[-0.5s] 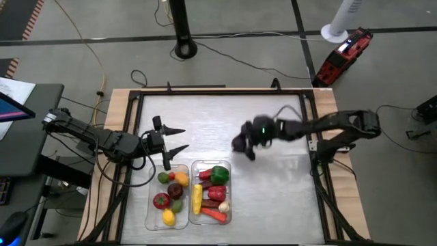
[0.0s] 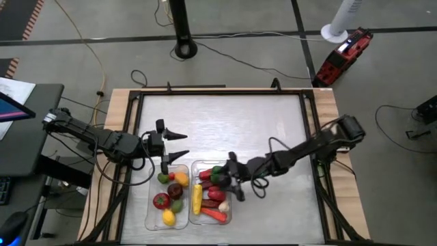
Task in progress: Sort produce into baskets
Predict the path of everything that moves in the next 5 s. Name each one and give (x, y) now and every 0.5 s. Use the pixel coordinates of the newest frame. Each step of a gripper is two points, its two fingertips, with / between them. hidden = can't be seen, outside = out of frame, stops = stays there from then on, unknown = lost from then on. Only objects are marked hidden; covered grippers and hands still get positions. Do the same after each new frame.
dark purple onion: (223, 180) (215, 194) (208, 208) stops
robot's left gripper: (188, 137)/(190, 150) (182, 136)/(184, 149) (167, 127)/(170, 140) (157, 122)/(160, 134) (153, 122)/(155, 133) (156, 128)/(158, 139) (163, 136)/(163, 148) (167, 139)/(168, 149) stops
robot's right gripper: (216, 187)/(215, 171) (216, 174)/(217, 154) (253, 145)/(258, 128) (269, 140)/(273, 126) (268, 148)/(270, 133) (277, 140)/(279, 124) stops

